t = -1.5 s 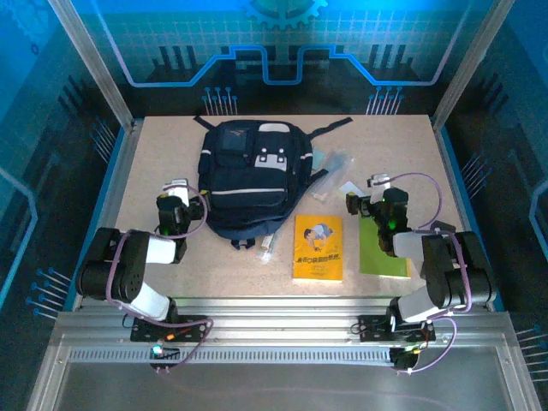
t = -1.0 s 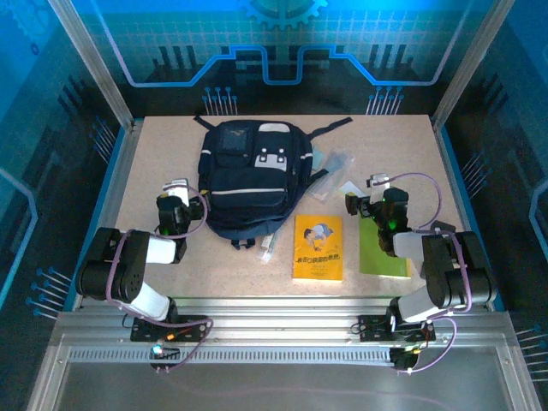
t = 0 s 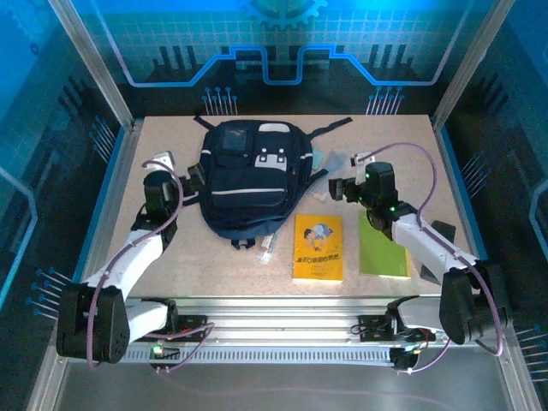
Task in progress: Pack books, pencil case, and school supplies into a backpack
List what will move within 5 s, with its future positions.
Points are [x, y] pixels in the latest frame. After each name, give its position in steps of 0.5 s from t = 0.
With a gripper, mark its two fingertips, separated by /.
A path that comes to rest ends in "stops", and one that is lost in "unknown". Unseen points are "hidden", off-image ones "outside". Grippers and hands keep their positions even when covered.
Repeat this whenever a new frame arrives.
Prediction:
navy blue backpack: [254, 178] [250, 176] [245, 175] [240, 173] [235, 168] [235, 166] [241, 163] [250, 157] [249, 155] stops
left gripper: [202, 170]/[199, 186] [209, 187]/[199, 207] [215, 204]/[200, 228] [216, 211]/[198, 237] [203, 196]/[187, 218] [199, 194]/[189, 212] [214, 196]/[202, 214] [223, 180]/[213, 196] [236, 178]/[228, 191] [246, 180]/[240, 191] [255, 183]/[250, 192]
right gripper: [330, 186]/[334, 196] [311, 183]/[315, 192] [292, 180]/[295, 188] [276, 179]/[281, 187] [268, 177]/[281, 186] [282, 161]/[292, 170] [283, 167]/[288, 172] [284, 167]/[288, 173] [278, 164]/[283, 170] [276, 165]/[280, 171] [275, 166]/[279, 172]

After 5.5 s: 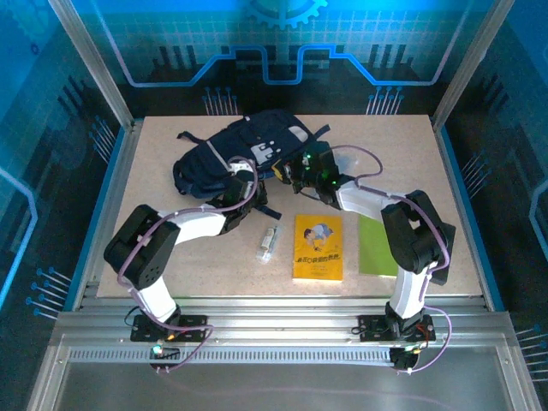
navy blue backpack: [242, 155] [242, 156] [237, 161] [237, 169] [244, 168] [248, 166] [247, 160] [246, 163] [253, 166] stops
left gripper: [265, 186]/[261, 193] [239, 195]/[236, 203] [237, 204]/[233, 212] [259, 197]/[256, 205] [270, 195]/[267, 202] [263, 194]/[260, 200] [251, 198]/[249, 204] [246, 201]/[243, 207] [263, 201]/[261, 207] [267, 202]/[265, 208] [239, 206]/[236, 212]
right gripper: [273, 168]/[277, 174] [275, 162]/[279, 168] [276, 150]/[281, 156] [277, 148]/[290, 168] [271, 166]/[281, 181] [275, 168]/[280, 174] [275, 157]/[281, 164] [279, 153]/[292, 166] [283, 168]/[293, 180] [285, 183]/[289, 188] [284, 178]/[289, 183]

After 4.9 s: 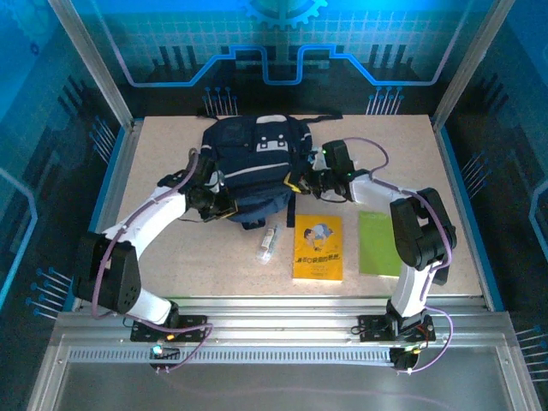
navy blue backpack: [256, 167] [236, 163] [241, 159] [240, 160] [240, 161] [240, 162] [241, 162] [237, 163] [226, 163] [224, 161] [225, 158]
left gripper: [236, 206]/[234, 212] [249, 206]/[247, 212] [278, 196]/[276, 202] [272, 200]/[269, 206] [248, 204]/[245, 210] [253, 203]/[251, 209] [259, 203]/[256, 209] [258, 205]/[255, 211] [220, 204]/[218, 209] [207, 202]/[204, 207] [199, 188]/[188, 201]
right gripper: [285, 181]/[289, 186] [282, 165]/[286, 170] [295, 153]/[313, 170] [287, 180]/[292, 185] [286, 181]/[291, 187] [284, 180]/[293, 191] [282, 179]/[296, 195] [284, 186]/[293, 196] [278, 190]/[283, 195] [277, 188]/[281, 193] [264, 185]/[273, 194]

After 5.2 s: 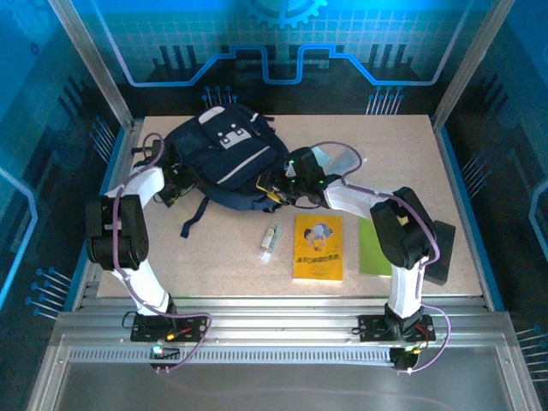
yellow book: [318, 248] [318, 248] [318, 248] [315, 248] [314, 247] [317, 232] [310, 226] [301, 222] [304, 213] [310, 201] [317, 190]
small white item in clear packaging: [269, 242] [269, 242] [269, 242] [269, 242] [269, 242] [255, 240] [251, 239] stops
left gripper: [196, 181]/[180, 198] [240, 199]/[223, 215] [296, 227]/[287, 237] [306, 237]/[296, 244] [305, 238]/[296, 246] [290, 215]/[267, 234] [286, 207]/[265, 227] [285, 203]/[272, 223] [289, 193]/[279, 209] [294, 181]/[286, 194] [299, 170]/[294, 178]
right gripper: [258, 184]/[269, 195] [296, 201]/[310, 211] [330, 241]/[339, 248] [330, 245]/[337, 250] [328, 242]/[334, 247] [323, 222]/[328, 228] [316, 215]/[321, 221] [308, 213]/[312, 218] [311, 208]/[320, 217] [317, 204]/[331, 216] [323, 199]/[342, 216]

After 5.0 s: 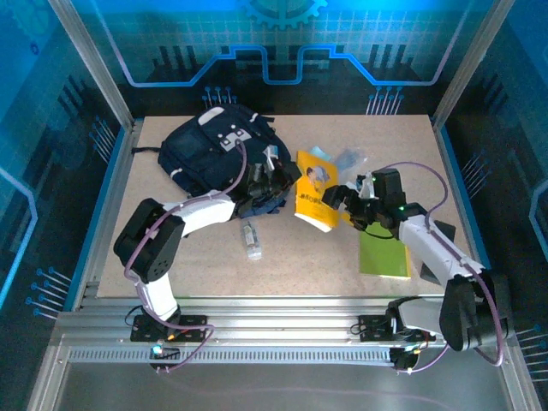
yellow book: [317, 190] [309, 181] [302, 171] [303, 164] [335, 167] [345, 176] [346, 174] [342, 164] [309, 164] [275, 163] [242, 163]
left gripper: [299, 170]/[294, 178] [291, 166]/[287, 175] [282, 163]/[280, 173] [277, 159]/[276, 169] [285, 151]/[280, 162] [283, 176]/[273, 180] [262, 176]/[254, 177] [258, 162]/[253, 164] [254, 150]/[250, 154] [251, 138]/[247, 143] [247, 127]/[244, 132]
right gripper: [323, 199]/[342, 216] [316, 193]/[329, 207] [309, 187]/[316, 199] [309, 183]/[312, 192] [339, 184]/[343, 191] [349, 190]/[354, 197] [350, 190]/[355, 197] [348, 181]/[352, 187] [317, 178]/[321, 185] [286, 174]/[290, 182] [255, 171]/[259, 179]

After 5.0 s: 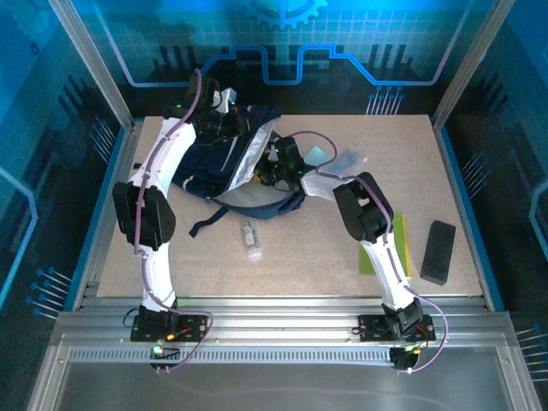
green notebook: [384, 244] [384, 244] [384, 244] [384, 244] [373, 246] [348, 251] [333, 253] [326, 253] [324, 253] [321, 253] [319, 253]
left gripper: [247, 127]/[244, 132] [243, 145]/[240, 150] [270, 163]/[260, 174] [291, 179]/[279, 193] [306, 198]/[295, 211] [314, 222]/[306, 232] [315, 237]/[307, 244] [312, 246]/[301, 250] stops
right gripper: [255, 171]/[259, 179] [307, 156]/[320, 171] [365, 195]/[384, 211] [378, 210]/[403, 229] [371, 221]/[400, 240] [349, 234]/[380, 250] [336, 240]/[360, 253] [327, 241]/[340, 250] [337, 247]/[343, 251] [335, 254]/[341, 258] [334, 253]/[340, 257]

